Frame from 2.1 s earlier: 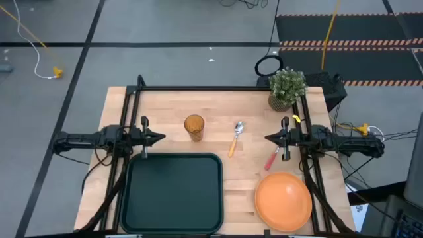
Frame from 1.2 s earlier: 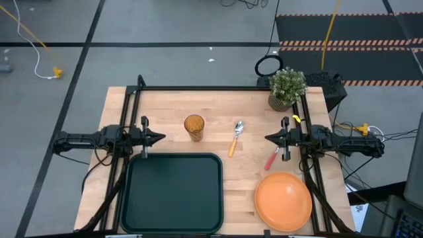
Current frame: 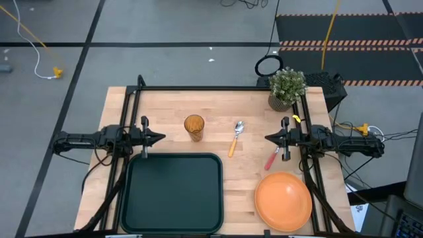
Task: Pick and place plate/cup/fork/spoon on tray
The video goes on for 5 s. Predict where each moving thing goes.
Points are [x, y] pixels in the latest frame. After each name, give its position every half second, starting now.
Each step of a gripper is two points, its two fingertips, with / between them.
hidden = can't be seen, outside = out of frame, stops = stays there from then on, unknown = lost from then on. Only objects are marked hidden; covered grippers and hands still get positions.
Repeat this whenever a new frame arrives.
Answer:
robot's left gripper: [166, 136]/[166, 137] [166, 136]/[166, 137] [166, 136]/[166, 137] [166, 136]/[166, 137] [166, 136]/[166, 136] [166, 136]/[166, 136] [165, 135]/[165, 135] [161, 123]/[161, 123] [166, 119]/[166, 119] [171, 126]/[171, 126] [175, 125]/[175, 125]
robot's right gripper: [264, 138]/[264, 138] [264, 138]/[264, 138] [265, 136]/[265, 136] [283, 123]/[283, 123] [283, 109]/[283, 109] [257, 92]/[257, 92] [240, 89]/[240, 89] [232, 105]/[232, 105] [231, 115]/[231, 115] [226, 117]/[226, 117] [207, 124]/[206, 119]

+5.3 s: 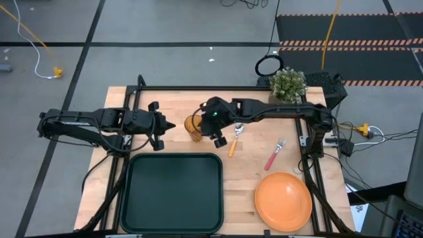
amber translucent cup: [194, 128] [194, 128] [195, 128] [196, 125] [200, 134] [203, 145] [205, 151] [206, 156] [207, 161] [208, 164] [205, 163]
robot's left gripper: [175, 125]/[175, 125] [175, 125]/[175, 126] [175, 125]/[175, 126] [179, 125]/[179, 126] [191, 134]/[190, 145] [199, 148]/[196, 155] [196, 151]/[194, 155] [193, 154]/[190, 157] [196, 148]/[192, 154] [200, 155]/[195, 160] [197, 156]/[192, 161]
robot's right gripper: [200, 135]/[197, 127] [197, 139]/[194, 131] [199, 133]/[197, 129] [198, 129]/[198, 129] [204, 142]/[204, 142] [207, 151]/[207, 151] [210, 155]/[210, 155] [213, 160]/[213, 160] [213, 161]/[213, 161] [215, 165]/[215, 165] [210, 166]/[210, 166]

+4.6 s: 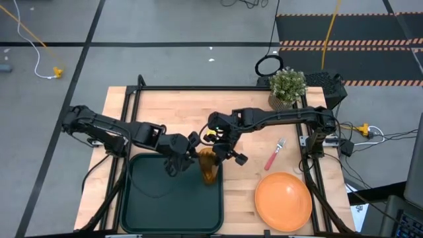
amber translucent cup: [208, 165] [204, 163] [200, 161] [198, 152] [197, 152] [195, 152] [195, 152] [196, 153] [195, 154] [195, 155] [192, 159]
robot's left gripper: [199, 156]/[194, 161] [197, 156]/[192, 161] [194, 156]/[190, 160] [191, 152]/[187, 156] [194, 147]/[191, 152] [194, 146]/[192, 151] [191, 146]/[187, 154] [189, 152]/[184, 161] [188, 151]/[183, 160] [187, 152]/[181, 160] [184, 154]/[179, 158]
robot's right gripper: [215, 166]/[215, 166] [209, 166]/[209, 166] [206, 164]/[206, 164] [201, 159]/[201, 159] [197, 156]/[197, 156] [194, 163]/[194, 163] [195, 162]/[195, 162] [196, 163]/[196, 162] [195, 164]/[195, 163] [195, 166]/[195, 165] [196, 170]/[196, 170]

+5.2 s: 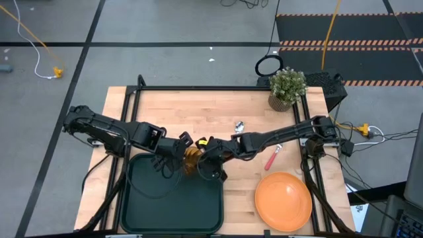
amber translucent cup: [192, 160] [191, 159] [191, 159] [192, 157] [193, 152] [191, 149] [171, 152] [150, 161] [142, 168] [138, 166] [133, 164]
robot's left gripper: [182, 153]/[178, 156] [181, 153]/[178, 155] [180, 154]/[178, 154] [179, 154]/[179, 154] [180, 153]/[179, 153] [179, 153]/[179, 153] [164, 158]/[164, 158] [142, 172]/[142, 172] [138, 176]/[138, 176] [135, 173]/[135, 173] [133, 170]/[133, 171]
robot's right gripper: [196, 171]/[196, 170] [196, 171]/[196, 171] [197, 172]/[195, 169] [198, 174]/[193, 165] [197, 176]/[189, 161] [194, 172]/[186, 154] [207, 163]/[202, 145] [209, 177]/[206, 157] [213, 189]/[213, 168] [213, 193]/[214, 171] [213, 193]/[214, 171]

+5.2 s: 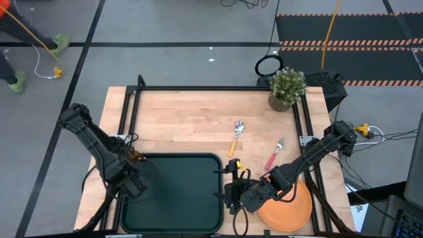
orange plate: [283, 201] [283, 201] [283, 201] [283, 201] [283, 201] [283, 201] [283, 200] [282, 200] [280, 200] [269, 201] [252, 195]
robot's left gripper: [132, 170]/[132, 172] [133, 168]/[133, 172] [141, 165]/[140, 172] [165, 152]/[164, 159] [195, 174]/[194, 181] [195, 173]/[195, 181] [196, 177]/[195, 184] [196, 180]/[194, 187] [197, 179]/[196, 186] [193, 169]/[192, 177] [193, 162]/[192, 169]
robot's right gripper: [213, 193]/[214, 171] [213, 192]/[214, 171] [212, 193]/[213, 171] [219, 200]/[220, 179] [250, 228]/[252, 208] outside/[265, 225] [264, 230]/[269, 217] [266, 222]/[267, 221] [268, 229]/[268, 229] [268, 227]/[268, 227] [259, 219]/[259, 219]

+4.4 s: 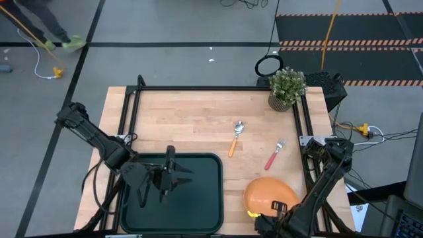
orange plate: [272, 202] [255, 196] [238, 190] [205, 195] [185, 197] [177, 200] [173, 204] [170, 201] stops
robot's left gripper: [194, 172]/[193, 179] [193, 163]/[192, 170] [193, 160]/[192, 168] [188, 152]/[188, 160] [188, 147]/[188, 154] [188, 147]/[188, 154] [189, 141]/[190, 148] [189, 140]/[190, 148] [188, 140]/[190, 148] [187, 142]/[188, 149] [186, 144]/[187, 152]
robot's right gripper: [269, 229]/[269, 229] [260, 220]/[260, 220] [250, 214]/[250, 214] [226, 212]/[226, 212] [211, 213]/[211, 213] [208, 206]/[208, 206] [202, 206]/[202, 206] [198, 201]/[198, 201] [197, 201]/[194, 200] [194, 200]/[191, 196] [205, 177]/[204, 172]

